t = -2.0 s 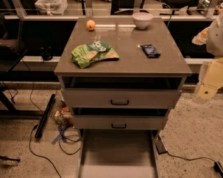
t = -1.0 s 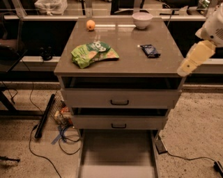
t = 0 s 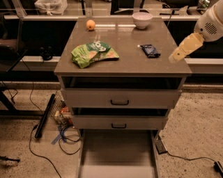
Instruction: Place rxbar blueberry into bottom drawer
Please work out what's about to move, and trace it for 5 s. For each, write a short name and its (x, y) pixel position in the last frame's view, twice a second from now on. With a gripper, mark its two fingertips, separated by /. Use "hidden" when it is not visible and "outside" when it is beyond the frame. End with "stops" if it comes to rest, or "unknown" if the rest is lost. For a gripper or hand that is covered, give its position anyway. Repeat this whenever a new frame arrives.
dark blue snack bar: (150, 51) (150, 51) (150, 51) (150, 51) (150, 51) (150, 51) (150, 51) (149, 51) (148, 51) (151, 47) (153, 43)
robot gripper with cream fingers: (171, 61)/(174, 55) (162, 58)/(165, 52) (147, 50)/(149, 46) (141, 49)/(144, 44) (138, 48)/(143, 43) (135, 50)/(147, 43) (133, 52)/(151, 45) (137, 51)/(148, 46) (141, 51)/(145, 47) (143, 47)/(147, 43) (146, 44)/(149, 39)

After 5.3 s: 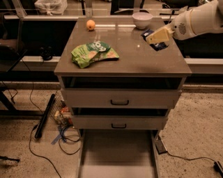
dark blue snack bar: (155, 40) (153, 62) (148, 85) (144, 100) (140, 113) (132, 129) (129, 135) (126, 139) (122, 144) (117, 148) (113, 150)
robot gripper with cream fingers: (147, 41)/(151, 37) (146, 64)/(148, 60) (141, 87)/(144, 83) (137, 103)/(140, 98) (134, 115)/(136, 110) (126, 132)/(128, 127) (123, 137)/(125, 132) (120, 141)/(122, 136) (117, 146)/(118, 141) (112, 150)/(114, 146) (108, 152)/(110, 148)

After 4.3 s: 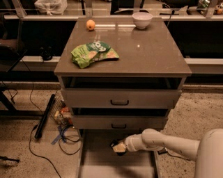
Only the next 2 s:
dark blue snack bar: (118, 148) (114, 150) (112, 153) (111, 156) (110, 160)
robot gripper with cream fingers: (114, 149)/(115, 146) (109, 151)/(111, 147) (108, 154)/(111, 149) (108, 157)/(112, 151) (107, 160)/(113, 152)

